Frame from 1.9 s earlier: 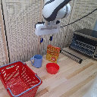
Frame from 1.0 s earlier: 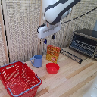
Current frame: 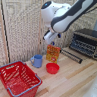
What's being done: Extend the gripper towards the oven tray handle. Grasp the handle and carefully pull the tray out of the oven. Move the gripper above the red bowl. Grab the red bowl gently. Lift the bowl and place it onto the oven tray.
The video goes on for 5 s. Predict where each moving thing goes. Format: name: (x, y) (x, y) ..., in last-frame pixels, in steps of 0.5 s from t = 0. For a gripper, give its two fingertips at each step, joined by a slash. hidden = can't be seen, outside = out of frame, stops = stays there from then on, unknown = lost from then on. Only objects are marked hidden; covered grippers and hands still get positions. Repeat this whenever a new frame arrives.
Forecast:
gripper: (60, 37)/(54, 44) (66, 36)/(61, 43) (74, 37)/(68, 43) (80, 40)/(74, 46) (83, 41)/(77, 47) (86, 43)/(80, 49) (90, 44)/(84, 49) (92, 44)/(86, 49) (92, 46)/(87, 50) (91, 46)/(91, 47) (89, 47)/(88, 48)

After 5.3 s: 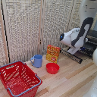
metal oven tray: (85, 44) (82, 46) stops
gripper: (85, 48)/(85, 49) (81, 49)/(80, 50) (81, 48)/(77, 52) (80, 40)/(75, 46) (79, 32)/(73, 38) (76, 30)/(70, 37) (74, 31)/(67, 37) (71, 33)/(63, 37) (67, 35)/(58, 39) (65, 42)/(55, 45) (65, 54)/(56, 56)

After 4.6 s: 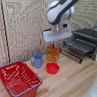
red bowl: (53, 68) (53, 68) (53, 68) (53, 68) (53, 68) (53, 68) (52, 67) (52, 65) (51, 60) (49, 51) (47, 42)
gripper: (65, 45)/(55, 47) (66, 57)/(56, 58) (67, 62)/(58, 61) (66, 65)/(56, 65) (65, 68)/(56, 67) (65, 69)/(57, 68) (61, 68)/(59, 68) (59, 66)/(59, 66) (60, 61)/(60, 61) (58, 53)/(58, 53) (54, 43)/(54, 43)

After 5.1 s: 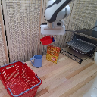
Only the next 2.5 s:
red bowl: (47, 40) (52, 32) (58, 28) (67, 29) (76, 32) (79, 38)
gripper: (53, 41)/(53, 41) (57, 32)/(57, 32) (64, 29)/(64, 29) (73, 30)/(73, 30) (82, 33)/(82, 33) (86, 40)/(86, 40)

